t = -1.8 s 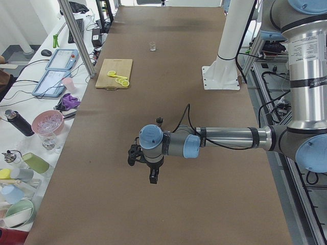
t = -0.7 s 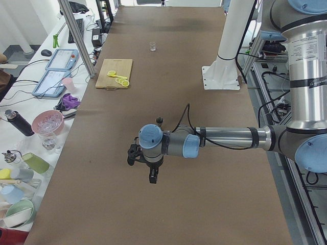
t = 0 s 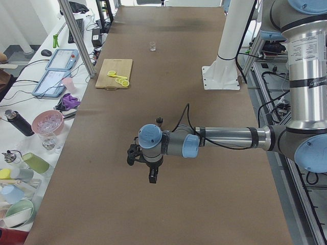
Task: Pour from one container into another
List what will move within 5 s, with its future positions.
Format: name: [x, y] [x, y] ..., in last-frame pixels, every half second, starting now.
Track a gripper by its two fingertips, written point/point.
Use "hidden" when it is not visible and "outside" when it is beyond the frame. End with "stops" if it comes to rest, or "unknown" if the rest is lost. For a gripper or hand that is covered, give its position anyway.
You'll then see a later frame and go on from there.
robot's left gripper: [155, 179]/[158, 161] [155, 180]/[158, 162] [155, 180]/[157, 162] [154, 179]/[157, 161] [149, 171]/[150, 153] [151, 157]/[146, 141] [158, 139]/[151, 125] [169, 118]/[161, 106] [171, 116]/[165, 104] [179, 113]/[173, 101] [187, 113]/[181, 101]
robot's right gripper: [164, 7]/[165, 2] [162, 8]/[163, 3] [159, 11]/[158, 7] [157, 15]/[155, 12] [154, 20]/[151, 16] [153, 23]/[148, 19] [153, 26]/[147, 23] [154, 30]/[147, 27] [156, 32]/[149, 30] stops

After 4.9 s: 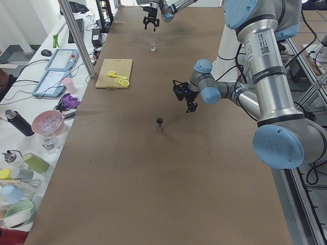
robot's left gripper: [187, 112]/[181, 101] [184, 117]/[179, 106] [176, 125]/[173, 114] [171, 122]/[168, 111] [170, 126]/[169, 115] [168, 129]/[166, 118] [166, 131]/[165, 120] [164, 133]/[162, 122] [162, 132]/[161, 122] [160, 131]/[159, 122] [158, 131]/[156, 121]
robot's right gripper: [155, 33]/[147, 31] [159, 32]/[150, 31] [161, 33]/[152, 33] [161, 36]/[152, 35] [161, 41]/[153, 39] [161, 43]/[153, 41] [161, 45]/[153, 43] [160, 48]/[152, 46] [159, 49]/[151, 47] stops

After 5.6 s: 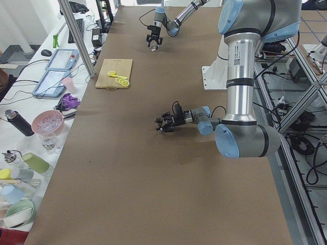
steel jigger: [160, 126] [160, 126] [160, 126] [159, 124] [159, 121] [158, 115] [156, 108] [150, 93] [149, 77] [150, 66] [153, 62]
small clear glass cup: [153, 46] [153, 46] [153, 46] [153, 46] [153, 46] [153, 46] [153, 46] [153, 45] [152, 42] [153, 39] [152, 38]
robot's left gripper: [157, 130]/[156, 121] [156, 130]/[155, 123] [156, 130]/[155, 124] [155, 128]/[154, 124] [154, 125]/[154, 122] [154, 121]/[154, 118] [152, 111]/[152, 109] [146, 97]/[146, 95] [144, 76]/[145, 74] [146, 66]/[147, 64] [149, 66]/[151, 64]
robot's right gripper: [157, 51]/[150, 49] [157, 51]/[150, 49] [157, 51]/[151, 49] [156, 51]/[151, 49] [156, 51]/[151, 50] [156, 51]/[151, 50] [156, 51]/[151, 49] [155, 50]/[151, 48] [154, 47]/[149, 46] [156, 44]/[151, 43] [156, 41]/[151, 40]

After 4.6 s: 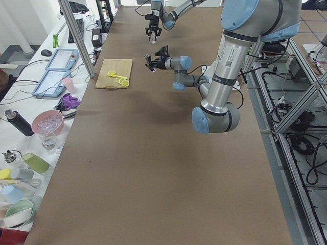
steel jigger: [151, 63] [154, 62] [157, 62] [159, 61] [157, 62] [158, 61] [159, 61] [161, 61] stops
small clear glass cup: [153, 39] [152, 38] [152, 37] [152, 36] [154, 34] [154, 34] [154, 34] [155, 35] [157, 37] [158, 38] [159, 39]
robot's left gripper: [147, 65]/[148, 64] [150, 65]/[152, 64] [155, 63]/[158, 62] [156, 63]/[158, 62] [154, 63]/[157, 62] [154, 62]/[157, 61] [158, 62]/[160, 61] [161, 62]/[163, 60] stops
robot's right gripper: [156, 43]/[151, 43] [156, 40]/[150, 40] [154, 42]/[149, 40] [155, 42]/[149, 40] [158, 39]/[152, 38] [159, 39]/[153, 38] [158, 39]/[152, 39] [159, 40]/[153, 40] [160, 41]/[154, 41] [163, 44]/[157, 44] [164, 44]/[157, 45]

